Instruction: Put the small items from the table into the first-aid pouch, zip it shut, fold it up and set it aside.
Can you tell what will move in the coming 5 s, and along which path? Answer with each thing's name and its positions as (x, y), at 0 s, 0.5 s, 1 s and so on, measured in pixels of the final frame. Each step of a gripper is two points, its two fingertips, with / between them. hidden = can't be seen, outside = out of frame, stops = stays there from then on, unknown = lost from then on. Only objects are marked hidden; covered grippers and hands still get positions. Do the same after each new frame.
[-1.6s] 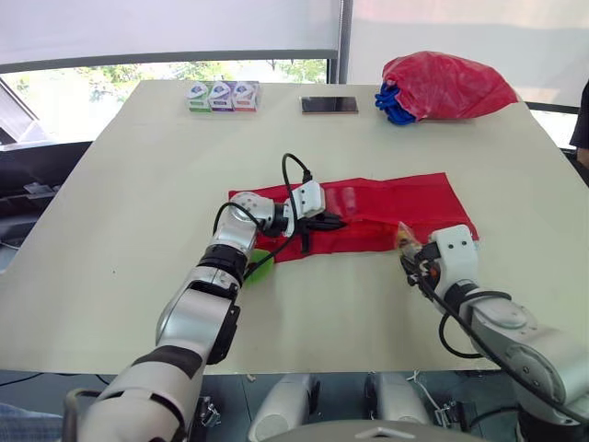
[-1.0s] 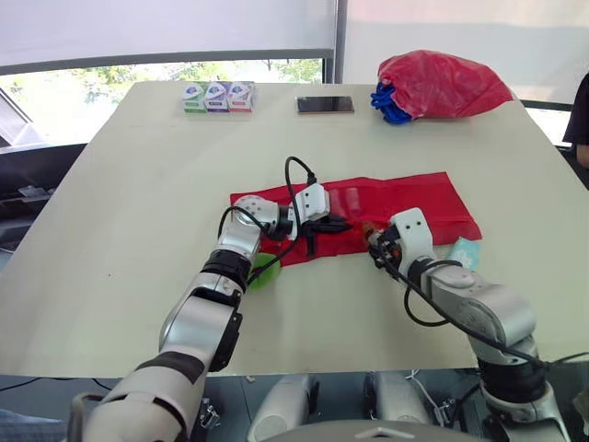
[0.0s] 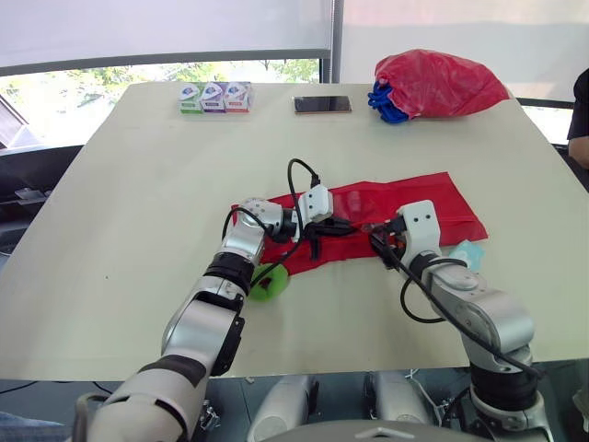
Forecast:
red first-aid pouch: (354, 221) (353, 221) (352, 221) (338, 220) (323, 220) (311, 219) (311, 218) (312, 216) (313, 215) (319, 214) (325, 217)
small orange packet: (370, 220) (367, 212) (364, 204) (349, 203) (334, 202) (322, 201) (324, 199) (326, 196) (329, 194) (334, 194) (338, 196)
green ring zipper pull: (266, 281) (266, 283) (265, 285) (240, 273) (215, 260) (196, 249) (198, 249) (200, 248) (204, 249) (212, 252) (216, 253)
left gripper: (354, 226)/(357, 230) (353, 227)/(356, 231) (352, 227)/(354, 232) (333, 223)/(333, 239) (315, 218)/(312, 247) (307, 215)/(301, 250) (336, 216)/(332, 241) (366, 218)/(364, 231) (391, 219)/(392, 222) (401, 216)/(402, 220) (406, 218)/(407, 222)
right gripper: (368, 232)/(379, 226) (369, 226)/(378, 220) (369, 220)/(376, 215) (411, 242)/(429, 224) (453, 264)/(481, 234) (486, 282)/(523, 242) (484, 281)/(523, 245) (481, 280)/(524, 248) (473, 279)/(517, 254) (448, 274)/(487, 268) (448, 269)/(473, 263)

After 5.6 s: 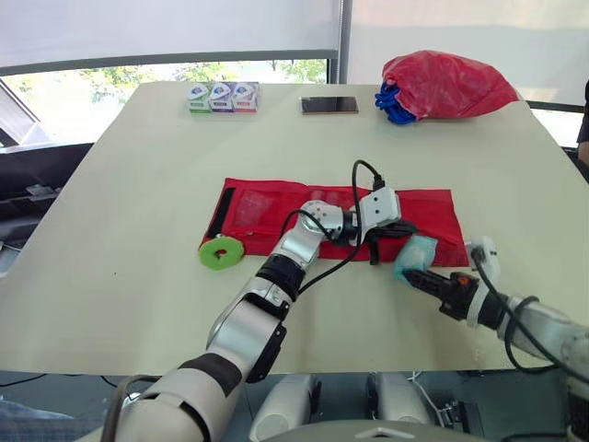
red first-aid pouch: (335, 223) (339, 227) (335, 227) (335, 227) (335, 227) (338, 228) (335, 228) (352, 232) (426, 245) stops
small orange packet: (345, 200) (349, 203) (347, 203) (347, 203) (348, 203) (350, 203) (348, 207) (367, 215) (438, 227) stops
light blue packet: (415, 259) (426, 235) (425, 235) (426, 232) (432, 222) (435, 222) (433, 221) (451, 225) (525, 236) stops
green ring zipper pull: (222, 252) (223, 253) (223, 254) (224, 255) (225, 257) (226, 257) (223, 259) (241, 263) (315, 282) stops
left gripper: (416, 227)/(417, 230) (417, 238)/(418, 242) (418, 228)/(419, 232) (418, 229)/(419, 233) (419, 232)/(419, 236) (421, 236)/(422, 239) (405, 219)/(405, 262) (328, 206)/(323, 253) (288, 210)/(290, 253) (276, 219)/(289, 250) (279, 234)/(296, 248)
right gripper: (402, 273)/(419, 264) (410, 248)/(419, 242) (418, 261)/(431, 256) (414, 260)/(421, 256) (420, 241)/(428, 237) (433, 256)/(446, 250) (449, 264)/(478, 256) (469, 264)/(481, 261) (551, 276)/(565, 270) (528, 272)/(570, 253) (484, 267)/(519, 231)

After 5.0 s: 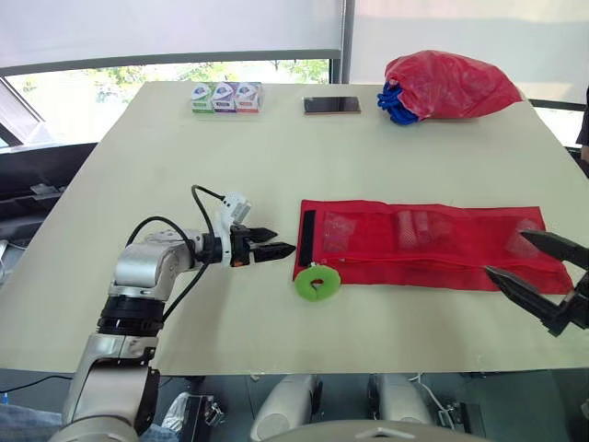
red first-aid pouch: (431, 246) (432, 247) (441, 249) (444, 250) (446, 249) (445, 248) (440, 247) (418, 242) (396, 237) (366, 232) (344, 226)
small orange packet: (441, 227) (442, 228) (449, 230) (452, 231) (455, 231) (454, 230) (451, 229) (430, 225) (409, 221) (380, 216) (359, 211)
light blue packet: (525, 239) (526, 239) (536, 239) (538, 239) (540, 238) (538, 237) (534, 236) (514, 234) (494, 232) (461, 225) (439, 218)
green ring zipper pull: (318, 283) (318, 283) (331, 290) (336, 294) (341, 293) (340, 292) (353, 289) (420, 285) (486, 280) (527, 271) (505, 254)
left gripper: (279, 234)/(296, 248) (299, 248)/(311, 256) (320, 253)/(324, 256) (324, 259)/(328, 261) (327, 258)/(329, 260) (326, 257)/(328, 258) (320, 254)/(323, 256) (298, 249)/(301, 250) (276, 243)/(279, 244) (244, 241)/(247, 242) (224, 238)/(227, 239)
right gripper: (484, 267)/(519, 231) (466, 268)/(501, 232) (458, 272)/(491, 234) (455, 269)/(488, 231) (436, 270)/(468, 233) (364, 284)/(389, 252) (350, 288)/(368, 271) (417, 284)/(431, 273) (484, 280)/(494, 274) (529, 275)/(540, 269) (514, 268)/(537, 258)

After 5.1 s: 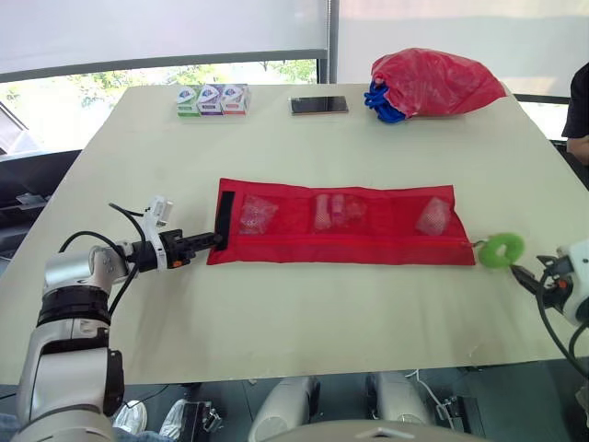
red first-aid pouch: (340, 225) (334, 223) (336, 223) (334, 223) (328, 222) (346, 225) (359, 230) (345, 235) (335, 237) stops
small orange packet: (354, 210) (349, 208) (351, 208) (350, 207) (345, 206) (358, 210) (382, 217) hidden hidden hidden hidden
light blue packet: (434, 216) (428, 215) (430, 216) (429, 215) (423, 211) (438, 210) (439, 207) hidden hidden hidden hidden
green ring zipper pull: (501, 250) (491, 245) (494, 247) (492, 246) (486, 243) (487, 235) (469, 215) (398, 228) (360, 244) stops
left gripper: (220, 238)/(223, 239) (205, 232)/(212, 233) (243, 195)/(251, 217) (290, 172)/(292, 213) (317, 171)/(313, 220) (325, 171)/(320, 221) (315, 168)/(314, 215) (299, 163)/(301, 208) (283, 171)/(287, 211) (264, 188)/(274, 220) (264, 183)/(274, 217)
right gripper: (511, 266)/(537, 256) (475, 272)/(512, 257) (441, 264)/(473, 261) (431, 248)/(455, 255) (432, 226)/(444, 237) (454, 231)/(461, 236) (452, 231)/(458, 233) (399, 254)/(404, 250) (375, 255)/(380, 245) (384, 225)/(388, 214) (372, 224)/(375, 220)

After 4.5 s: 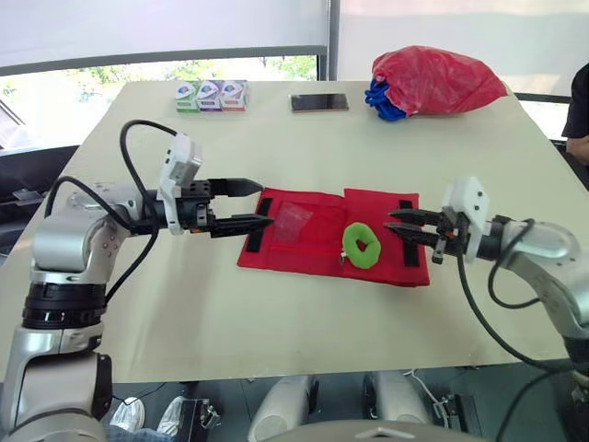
red first-aid pouch: (335, 237) (334, 237) (333, 237) (336, 237) (340, 237) (341, 238) (335, 236) (310, 241) (307, 237) (332, 233) (354, 232)
green ring zipper pull: (361, 245) (361, 247) (360, 249) (362, 249) (365, 249) (367, 250) (365, 250) (340, 258) (334, 262) (338, 265) (345, 264)
left gripper: (264, 188)/(274, 220) (264, 183)/(274, 217) (266, 180)/(278, 215) (247, 192)/(266, 215) (259, 223)/(276, 227) (271, 227)/(274, 229) (260, 231)/(263, 233) (238, 230)/(241, 231) (248, 215)/(251, 216) (304, 207)/(307, 208) (345, 205)/(348, 206)
right gripper: (384, 225)/(388, 214) (372, 224)/(375, 220) (373, 216)/(375, 213) (419, 212)/(432, 164) (417, 215)/(433, 166) (414, 215)/(431, 166) (405, 225)/(422, 170) (382, 225)/(389, 199) (355, 234)/(357, 229) (344, 241)/(347, 237) (354, 228)/(357, 224)

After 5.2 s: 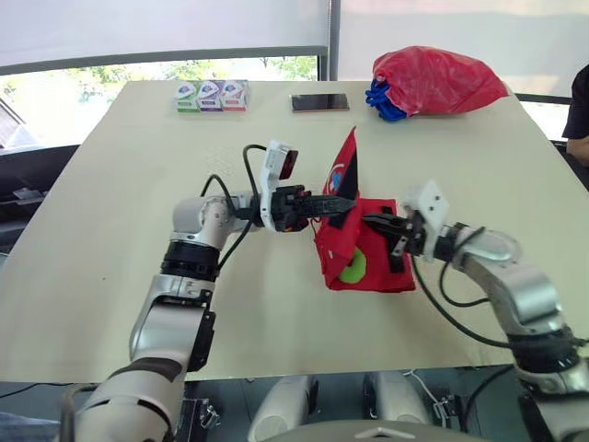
red first-aid pouch: (359, 232) (364, 238) (370, 237) (375, 236) (380, 237) (383, 238) (380, 237) (378, 238) (375, 242) (369, 242) (369, 239)
green ring zipper pull: (348, 262) (349, 269) (353, 268) (357, 267) (360, 267) (362, 269) (359, 267) (357, 265) (355, 267) (349, 270) (348, 268)
left gripper: (352, 203)/(355, 204) (377, 228)/(380, 229) (389, 231)/(392, 234) (400, 234)/(404, 240) (413, 244)/(416, 249) (419, 259)/(420, 264) (407, 229)/(409, 233) (402, 205)/(404, 209) (401, 208)/(403, 211) (371, 197)/(373, 201) (303, 190)/(303, 219)
right gripper: (361, 219)/(364, 215) (459, 233)/(462, 228) (475, 248)/(490, 222) (488, 262)/(512, 218) (487, 267)/(511, 222) (488, 268)/(513, 224) (498, 264)/(524, 225) (500, 256)/(527, 222) (497, 252)/(523, 221) (468, 257)/(492, 230) (425, 251)/(445, 233)

